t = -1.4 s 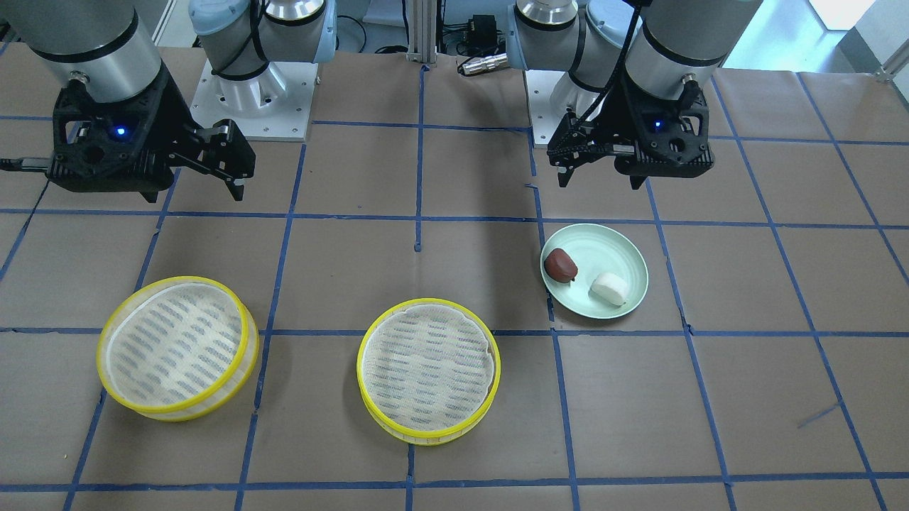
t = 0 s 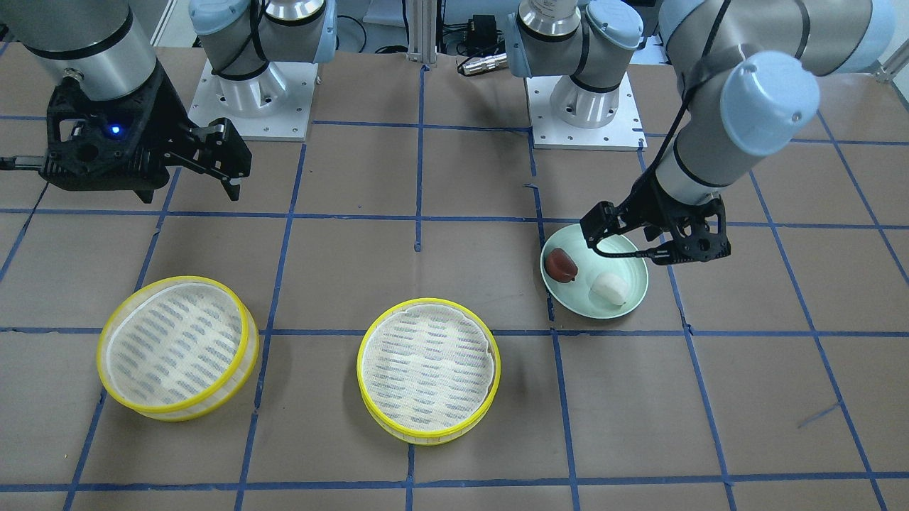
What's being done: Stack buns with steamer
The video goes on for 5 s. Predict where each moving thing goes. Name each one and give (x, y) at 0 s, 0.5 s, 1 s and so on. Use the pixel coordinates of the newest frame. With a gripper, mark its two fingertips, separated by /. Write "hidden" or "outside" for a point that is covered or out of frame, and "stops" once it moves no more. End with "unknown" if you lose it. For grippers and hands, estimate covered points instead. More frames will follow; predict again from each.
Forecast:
white bun: (611, 288) hidden hidden hidden hidden hidden hidden hidden hidden (433, 358) hidden
yellow-rimmed steamer tray: (178, 346) (178, 346) (178, 346) (178, 346) (178, 346) (177, 346) (175, 346) (174, 346) (179, 347) (188, 347) (237, 348)
robot's left gripper: (643, 235)/(590, 241) (619, 268)/(574, 279) (625, 286)/(579, 295) (638, 283)/(592, 293) (626, 287)/(601, 292) (618, 298)/(611, 300) (589, 327)/(582, 329) (475, 352)/(471, 355) (445, 340)/(417, 354) (490, 316)/(440, 333) (567, 288)/(521, 295)
robot's right gripper: (234, 196)/(156, 198) (227, 211)/(148, 213) (198, 232)/(122, 232) (111, 250)/(37, 252) (97, 305)/(28, 308) (112, 340)/(49, 342) (126, 338)/(72, 339) (112, 343)/(98, 343) (92, 347)/(87, 348) (87, 347)/(82, 347) (174, 338)/(168, 338)

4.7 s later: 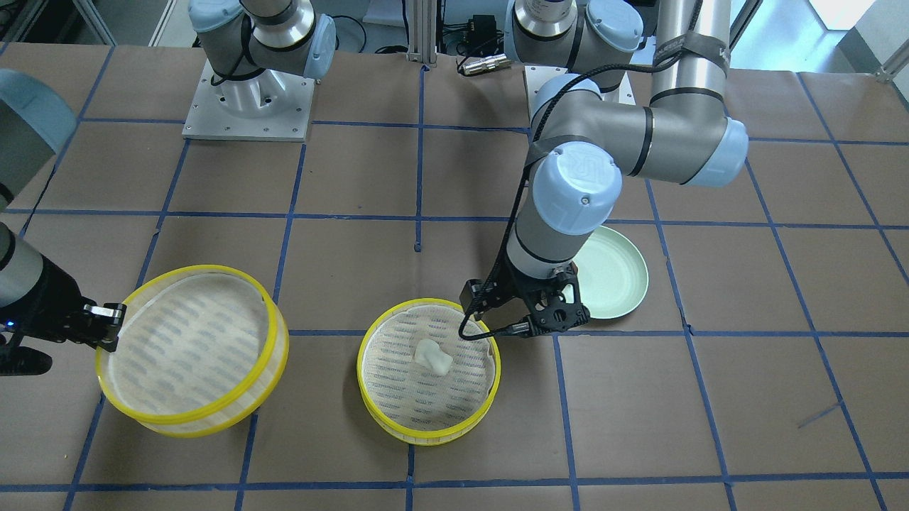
brown bun: hidden hidden hidden (564, 265) (573, 280) (582, 295) (568, 310) (501, 326) (465, 331) (462, 342) (460, 346)
yellow-rimmed steamer tray: (192, 348) (270, 349) (349, 350) (417, 351) (421, 353) (425, 355) stops
robot's left gripper: (528, 303)/(478, 315) (591, 279)/(546, 284) (596, 271)/(556, 276) (584, 270)/(559, 273) (583, 281)/(578, 281) (603, 298)/(599, 299) (590, 323)/(585, 325) (521, 335)/(517, 338) (475, 336)/(470, 339) (492, 322)/(452, 343) (557, 253)/(494, 260)
robot's right gripper: (114, 345)/(108, 345) (232, 333)/(226, 333) (310, 327)/(304, 326) (347, 325)/(342, 324) (358, 326)/(353, 325) (359, 328)/(355, 327) (362, 328)/(357, 327) (363, 327)/(357, 325) (355, 330)/(305, 321) (258, 289)/(189, 287) (244, 204)/(168, 205)

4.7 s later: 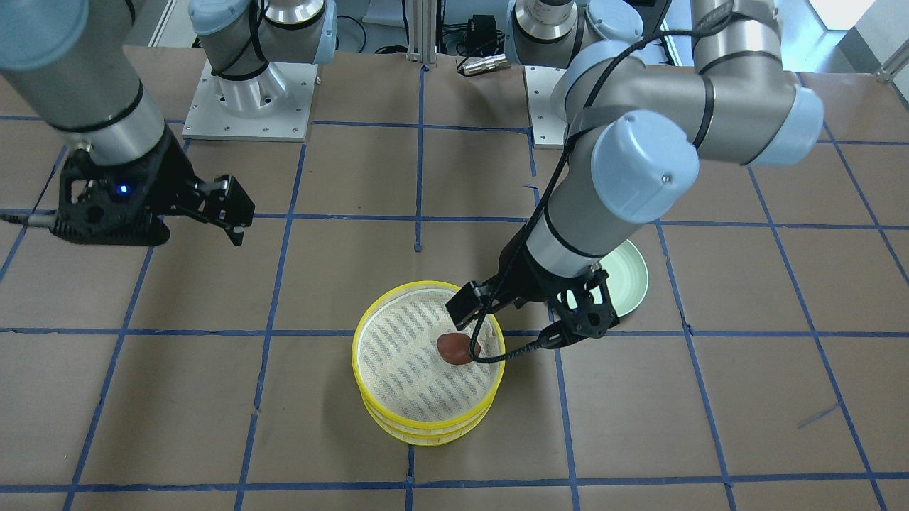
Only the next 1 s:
robot's left gripper: (514, 302)/(460, 322) (588, 220)/(521, 219) (624, 172)/(559, 171)
robot's right gripper: (240, 244)/(167, 242) (250, 196)/(174, 197) (256, 193)/(181, 194)

